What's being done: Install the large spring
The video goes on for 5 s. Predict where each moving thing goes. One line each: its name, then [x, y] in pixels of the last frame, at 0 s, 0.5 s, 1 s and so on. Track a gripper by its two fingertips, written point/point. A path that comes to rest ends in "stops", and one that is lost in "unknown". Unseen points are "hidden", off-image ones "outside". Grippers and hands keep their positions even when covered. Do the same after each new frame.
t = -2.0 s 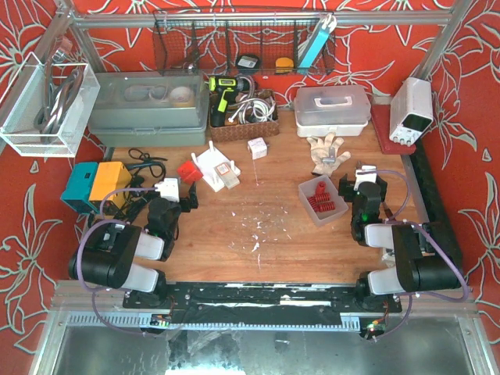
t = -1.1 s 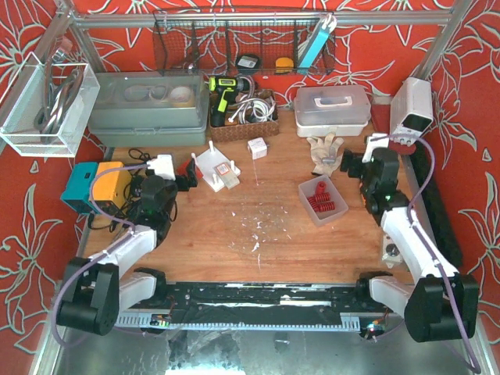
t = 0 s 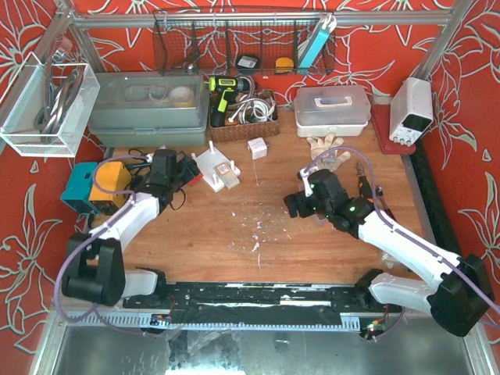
red block: [190, 172] hidden hidden hidden hidden hidden hidden [172, 175] stops
robot's left gripper: [178, 174]/[194, 162] [180, 180]/[197, 167] [179, 181]/[196, 168] [182, 180]/[195, 170] [166, 181]/[178, 171] [155, 181]/[176, 163] [192, 176]/[208, 168] [220, 190]/[241, 181] [224, 194]/[244, 185] [222, 191]/[242, 182] [225, 189]/[243, 179]
robot's right gripper: [285, 199]/[312, 189] [275, 202]/[301, 188] [278, 200]/[305, 186] [282, 197]/[310, 184] [284, 196]/[312, 183] [285, 195]/[313, 183] [282, 199]/[309, 186] [286, 195]/[314, 183] [294, 191]/[324, 181] stops

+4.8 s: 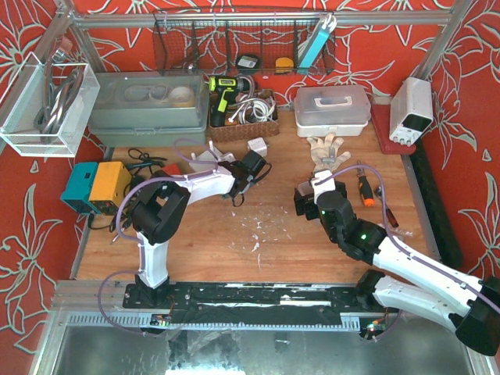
robot's left gripper: [224, 187]/[244, 177] [225, 188]/[242, 179] [227, 187]/[239, 181] [227, 193]/[239, 188] [224, 189]/[238, 184] [179, 204]/[191, 195] [167, 223]/[176, 212] [159, 218]/[177, 198] [200, 186]/[222, 179] [215, 199]/[237, 201] [215, 193]/[236, 197]
robot's right gripper: [296, 190]/[327, 180] [296, 190]/[327, 181] [298, 189]/[329, 180] [298, 189]/[329, 180] [299, 188]/[330, 180] [298, 189]/[329, 181] [298, 190]/[329, 181] [299, 190]/[330, 183] [323, 192]/[339, 192] [317, 188]/[328, 188] [315, 188]/[328, 188]

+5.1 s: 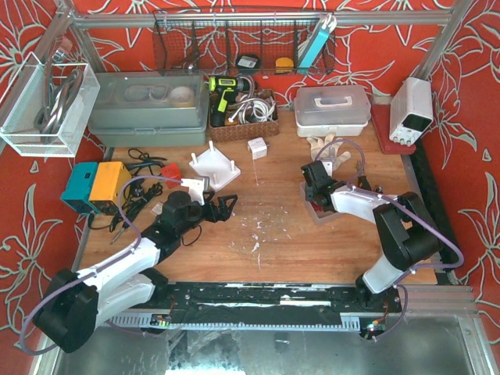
red coil spring: hidden hidden hidden hidden hidden hidden [279, 201] [274, 204] [271, 206] [270, 207] [267, 209]
robot's left gripper: [215, 193]/[236, 197] [215, 193]/[237, 197] [215, 193]/[236, 197] [216, 193]/[236, 197] [225, 193]/[238, 197] [243, 196]/[255, 213] [266, 195]/[276, 218] [272, 200]/[279, 216] [272, 205]/[276, 213] [271, 206]/[274, 214] [268, 201]/[275, 217]
robot's right gripper: [315, 187]/[328, 187] [317, 184]/[326, 184] [317, 187]/[325, 187] [317, 183]/[326, 181] [304, 186]/[313, 182] [281, 196]/[289, 190] [273, 206]/[280, 199] [268, 209]/[275, 202] [267, 209]/[277, 201] [268, 211]/[274, 205] [266, 212]/[273, 206]

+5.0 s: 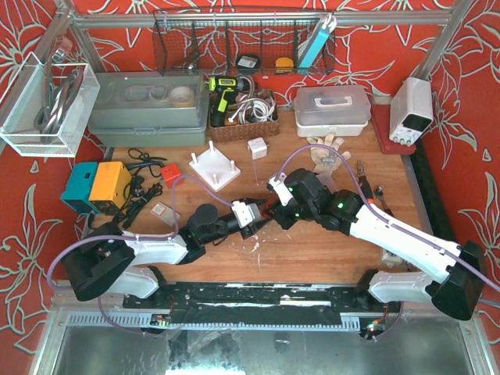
red coil spring: [267, 209] [267, 209] [259, 189] [208, 163] [208, 171] [210, 171] [210, 172] [211, 173] [210, 171] stops
robot's left gripper: [268, 201]/[275, 217] [268, 203]/[274, 216] [258, 186]/[263, 192] [207, 165]/[214, 165] [209, 172]/[215, 173] [210, 170]/[217, 171] [211, 170]/[217, 171] [211, 174]/[217, 175] [210, 164]/[217, 164] [210, 169]/[217, 169] [211, 168]/[218, 169]
robot's right gripper: [266, 212]/[273, 207] [266, 213]/[273, 207] [264, 200]/[288, 183] [294, 195]/[324, 180] [297, 194]/[328, 178] [298, 193]/[329, 177] [298, 192]/[329, 177] [300, 192]/[331, 177] stops

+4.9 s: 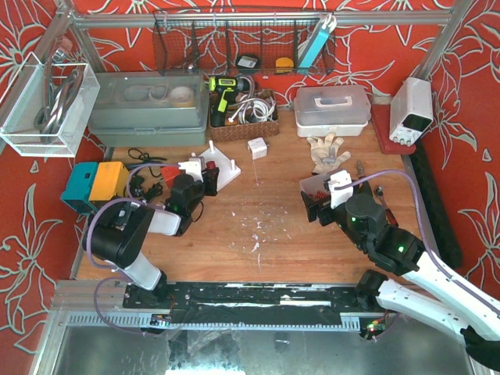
red coil spring: [211, 168] [212, 166] [214, 166] [213, 165] [213, 164] [215, 164] [216, 166] hidden hidden [217, 178] [217, 178]
robot's left gripper: [211, 169]/[217, 169] [213, 167]/[219, 167] [214, 167]/[221, 167] [214, 165]/[220, 166] [212, 164]/[219, 164] [214, 164]/[221, 164] [213, 167]/[221, 167] [209, 172]/[222, 173] [200, 160]/[224, 160] [200, 189]/[222, 186] [205, 191]/[225, 189]
robot's right gripper: [303, 192]/[334, 178] [303, 192]/[335, 177] [304, 191]/[335, 177] [304, 191]/[336, 177] [305, 191]/[337, 177] [306, 190]/[337, 177] [306, 190]/[338, 176] [306, 190]/[337, 176] [309, 186]/[332, 179] [321, 184]/[331, 177] [320, 197]/[327, 190]

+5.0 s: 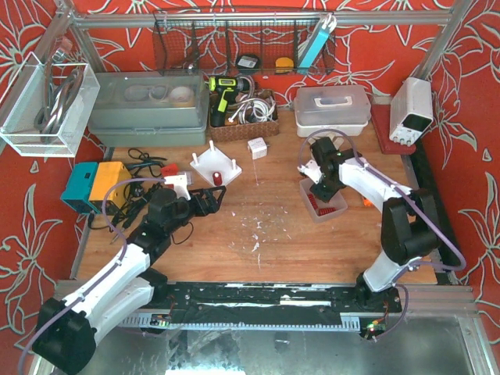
red coil spring: [323, 197] hidden hidden hidden [257, 198] [249, 198] [247, 199] [245, 200] [238, 163] hidden hidden
robot's left gripper: [205, 190]/[225, 188] [204, 189]/[223, 187] [202, 193]/[222, 189] [217, 177]/[230, 178] [240, 184]/[249, 188] [248, 191]/[258, 195] [251, 193]/[259, 196] [251, 196]/[256, 197] [233, 156]/[240, 157] [209, 136]/[217, 136] [207, 130]/[214, 130]
robot's right gripper: [321, 197]/[327, 190] [322, 202]/[328, 194] [321, 199]/[325, 193] [287, 181]/[292, 172] [260, 202]/[264, 192] [252, 202]/[257, 192] [251, 202]/[255, 193] [251, 204]/[256, 194] [260, 204]/[283, 180] [282, 195]/[311, 179] [288, 193]/[318, 178]

